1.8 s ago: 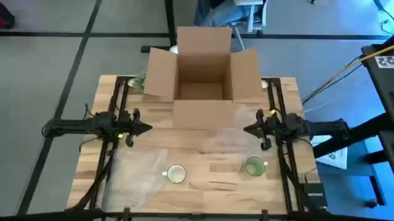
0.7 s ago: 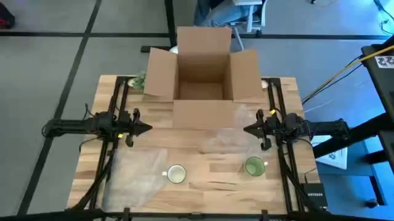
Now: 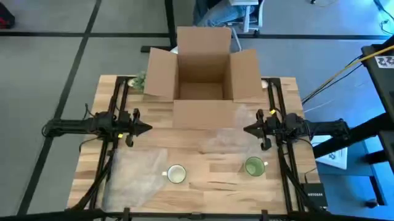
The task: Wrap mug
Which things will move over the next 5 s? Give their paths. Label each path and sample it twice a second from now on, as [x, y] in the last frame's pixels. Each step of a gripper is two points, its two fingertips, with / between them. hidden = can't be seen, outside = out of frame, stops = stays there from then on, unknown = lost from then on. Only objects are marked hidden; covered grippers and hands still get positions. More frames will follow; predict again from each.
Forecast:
white mug: [176, 174] [176, 174] [176, 174] [176, 174] [176, 174] [176, 174] [176, 174] [176, 174] [176, 174] [178, 172] [198, 165]
clear bubble wrap sheet: [135, 177] [135, 177] [135, 177] [135, 177] [136, 176] [137, 176] [145, 164] [150, 157] stops
left gripper: [152, 128]/[152, 126] [152, 128]/[152, 126] [153, 128]/[153, 126] [155, 128]/[155, 126] [155, 143]/[155, 142] [154, 163]/[155, 161] [156, 160]/[157, 159] [157, 156]/[157, 155] stops
right gripper: [243, 128]/[243, 130] [243, 128]/[243, 130] [244, 127]/[244, 129] [244, 127]/[244, 129] [243, 130]/[243, 131] [241, 133]/[241, 134] [225, 145]/[226, 147] [200, 159]/[203, 166] [175, 170]/[182, 181] [175, 175]/[180, 180] [195, 170]/[198, 174]

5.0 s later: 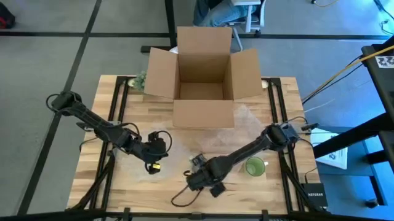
white mug: [198, 165] [211, 159] [224, 154] [232, 150] hidden hidden hidden hidden [232, 150] stops
clear bubble wrap sheet: [150, 157] [151, 156] [151, 156] [151, 155] [151, 155] [152, 156] [153, 158] [154, 159] [154, 161] [156, 161] [163, 169]
left gripper: [157, 156]/[158, 154] [157, 156]/[158, 153] [157, 155]/[159, 152] [154, 149]/[156, 144] [146, 136]/[150, 129] [146, 132]/[149, 127] [148, 135]/[150, 131] [140, 157]/[144, 146] [134, 188]/[138, 179] [139, 196]/[140, 193] [153, 197]/[154, 196]
right gripper: [195, 170]/[198, 174] [207, 164]/[211, 169] [220, 159]/[224, 163] [219, 155]/[222, 160] [200, 155]/[202, 161] [199, 155]/[201, 162] [199, 155]/[201, 162] [195, 154]/[198, 162] [185, 156]/[188, 165] [189, 159]/[190, 162] [185, 143]/[185, 146]

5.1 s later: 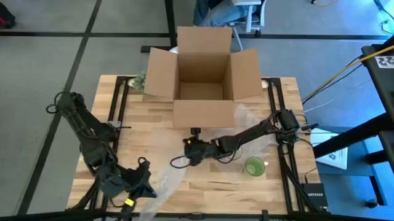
clear bubble wrap sheet: [164, 171] [180, 170] [184, 170] [189, 171] [192, 170] stops
left gripper: [156, 198]/[157, 196] [178, 182]/[179, 180] [170, 171]/[171, 169] [165, 163]/[166, 161] [163, 156]/[164, 153] [160, 152]/[160, 150] [157, 150]/[158, 146] [156, 149]/[158, 142] [155, 148]/[156, 140] [161, 147]/[158, 142] [161, 149]/[158, 143]
right gripper: [183, 140]/[184, 142] [209, 149]/[211, 152] [205, 152]/[207, 162] [197, 156]/[198, 170] [198, 162]/[199, 172] [194, 161]/[195, 170] [190, 162]/[191, 170] [190, 171]/[191, 177] [191, 185]/[195, 193] [211, 182]/[214, 190] [230, 153]/[231, 163]

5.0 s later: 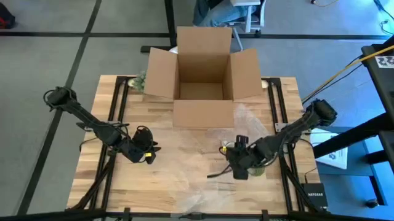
white mug: [232, 150] [232, 150] [206, 159] [179, 156] hidden hidden [175, 157] stops
clear bubble wrap sheet: [191, 168] [191, 168] [191, 168] [191, 168] [191, 168] [191, 168] [191, 168] [191, 168] [189, 167] [188, 165] [181, 164]
left gripper: [161, 149]/[158, 143] [162, 152]/[159, 146] [163, 153]/[160, 147] [163, 153]/[160, 148] [162, 155]/[159, 150] [161, 157]/[158, 152] [160, 158]/[158, 153] [160, 158]/[158, 153] [161, 158]/[158, 153] [161, 158]/[159, 153] [160, 161]/[159, 156]
right gripper: [230, 153]/[231, 163] [229, 155]/[230, 159] [206, 164]/[208, 167] [179, 161]/[180, 165] [178, 158]/[179, 164] [177, 156]/[178, 164] [202, 189]/[206, 198] [212, 208]/[214, 214] [206, 200]/[208, 204] [199, 187]/[200, 190] [182, 151]/[183, 154]

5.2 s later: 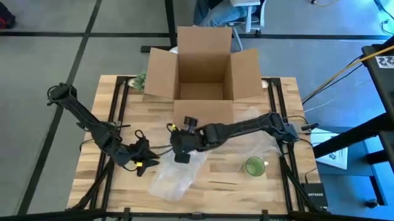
clear bubble wrap sheet: [177, 164] [177, 163] [177, 162] [177, 161] [176, 161] [176, 161] [176, 161] [178, 161] [180, 161] [185, 162] [191, 162]
left gripper: [159, 163]/[159, 157] [147, 173]/[148, 167] [155, 168]/[156, 161] [163, 163]/[164, 155] [167, 160]/[167, 153] [171, 157]/[169, 150] [172, 157]/[171, 152] [170, 159]/[168, 153] [164, 163]/[164, 157] stops
right gripper: [174, 135]/[175, 138] [172, 133]/[172, 136] [172, 133]/[172, 136] [172, 133]/[172, 136] [173, 138]/[174, 144] [174, 142]/[176, 152] [175, 154]/[179, 165] [176, 153]/[179, 163] [178, 158]/[180, 163] [184, 160]/[186, 165] [190, 162]/[192, 167]

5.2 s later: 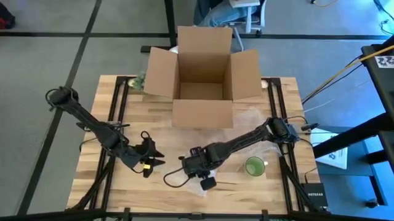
left gripper: [166, 162]/[165, 156] [166, 162]/[165, 156] [167, 160]/[165, 154] [166, 161]/[165, 155] [171, 163]/[170, 157] [177, 165]/[175, 160] [182, 166]/[181, 163] [182, 162]/[181, 161] [176, 154]/[175, 152] [172, 154]/[172, 152] [169, 158]/[168, 156]
right gripper: [193, 163]/[195, 168] [192, 162]/[194, 168] [190, 157]/[194, 167] [196, 153]/[200, 166] [199, 161]/[202, 173] [202, 169]/[204, 180] [203, 176]/[205, 185] [199, 174]/[201, 179] [192, 166]/[193, 170] [186, 159]/[187, 162] [184, 157]/[185, 160]

